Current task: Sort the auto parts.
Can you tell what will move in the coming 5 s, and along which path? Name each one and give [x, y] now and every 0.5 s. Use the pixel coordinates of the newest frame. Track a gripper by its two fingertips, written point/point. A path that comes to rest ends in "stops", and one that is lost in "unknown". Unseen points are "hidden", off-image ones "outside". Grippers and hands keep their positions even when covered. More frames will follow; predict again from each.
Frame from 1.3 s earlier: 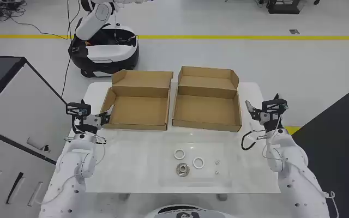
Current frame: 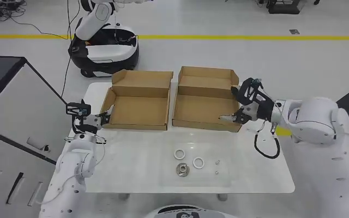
robot's right gripper: [218, 121]/[233, 89] [210, 135]/[219, 99] [213, 150]/[215, 112] [217, 163]/[213, 125] [224, 171]/[216, 134] [224, 172]/[216, 137] [221, 177]/[213, 142] [224, 179]/[216, 145] [224, 179]/[218, 150] [222, 174]/[218, 152] [220, 171]/[217, 154]

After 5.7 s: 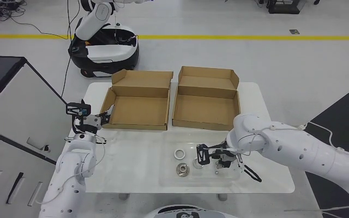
small silver bolt: [218, 162] [218, 162] [217, 162] [214, 158] [213, 154] [213, 154] [215, 144] [217, 138] [209, 137] [211, 125] [237, 118]
robot's right gripper: [219, 169]/[217, 155] [219, 167]/[217, 156] [218, 162]/[218, 161] [215, 154]/[215, 154] [214, 150]/[214, 149] [214, 150]/[214, 149] [217, 141]/[217, 140] [220, 134]/[220, 134] [212, 133]/[212, 132] [213, 121]/[213, 121] [238, 110]/[237, 109]

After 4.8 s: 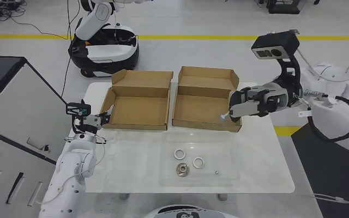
small silver bolt: [224, 116] [256, 121] [261, 121] [288, 112] [284, 110] [260, 113] [268, 103] [292, 90] [270, 97] [255, 103] [266, 101]
robot's right gripper: [225, 113]/[224, 113] [255, 115]/[254, 114] [259, 115]/[258, 115] [273, 112]/[272, 112] [303, 98]/[301, 98] [256, 109]/[254, 110] [260, 103]/[258, 103] [290, 89]/[289, 89] [261, 96]/[260, 97] [243, 106]/[242, 106] [263, 99]/[262, 100]

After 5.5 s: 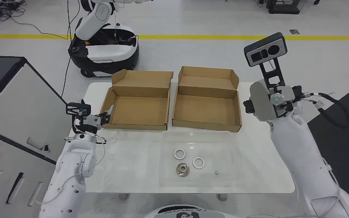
small silver bolt: [277, 99] [277, 99] [234, 100] [224, 98] [215, 97] [216, 97] [219, 99] [221, 105] [221, 111] [222, 113] [222, 114]
robot's right gripper: [268, 100]/[266, 100] [268, 100]/[266, 100] [233, 101]/[232, 101] [217, 106]/[217, 107] [219, 94]/[219, 95] [220, 94]/[221, 94] [222, 97]/[222, 97] [223, 103]/[223, 103] [223, 111]/[223, 111] [223, 113]/[224, 113] [218, 115]/[230, 112]

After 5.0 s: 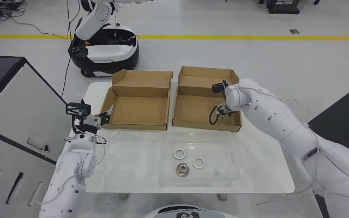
robot's right gripper: [218, 115]/[230, 112] [210, 107]/[238, 100] [206, 106]/[234, 93] [201, 124]/[225, 105] [199, 135]/[222, 114] [201, 148]/[218, 117] [211, 172]/[219, 134] [217, 188]/[222, 150] [215, 187]/[221, 150] [217, 180]/[226, 146] [218, 176]/[222, 159]

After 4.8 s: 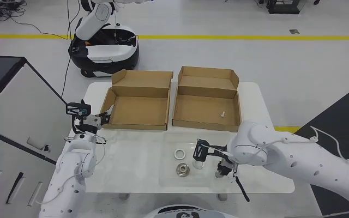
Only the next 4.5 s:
short silver bolt: [216, 172] hidden hidden hidden hidden hidden [219, 163] [219, 163] [223, 156] [230, 144]
robot's right gripper: [218, 179]/[224, 151] [218, 181]/[222, 164] [218, 182]/[221, 167] [218, 181]/[221, 168] [218, 181]/[221, 170] [219, 175]/[219, 175] [221, 164]/[221, 164] [223, 163]/[223, 162] [224, 150]/[224, 150] [233, 145]/[233, 145]

